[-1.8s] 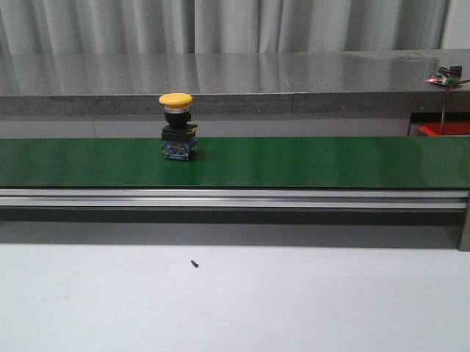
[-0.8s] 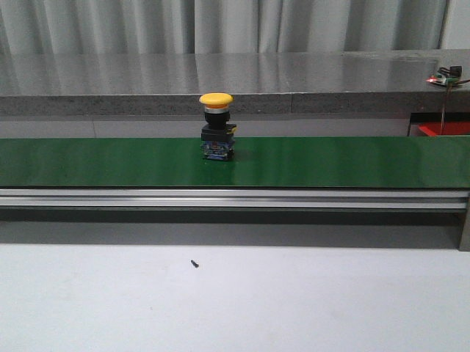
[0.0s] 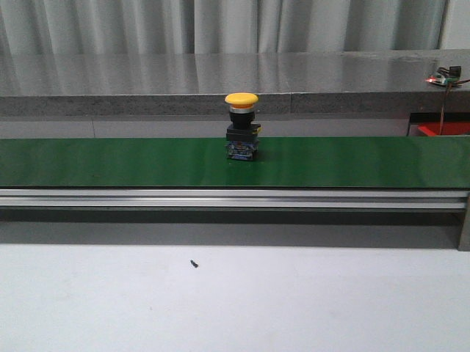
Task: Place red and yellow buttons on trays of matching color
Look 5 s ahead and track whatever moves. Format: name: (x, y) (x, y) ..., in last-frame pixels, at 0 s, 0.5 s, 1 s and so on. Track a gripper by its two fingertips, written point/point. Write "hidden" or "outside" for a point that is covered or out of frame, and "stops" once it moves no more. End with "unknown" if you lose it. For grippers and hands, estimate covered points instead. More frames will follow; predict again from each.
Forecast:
yellow push button: (242, 128) (262, 128) (282, 127) (302, 127) (315, 126) (327, 125) hidden hidden hidden hidden hidden
robot's right gripper: outside outside (390, 23)/(446, 26) (319, 51)/(375, 61) (295, 117)/(346, 126) (310, 131)/(340, 134) (336, 76)/(368, 77) (456, 64)/outside outside outside outside

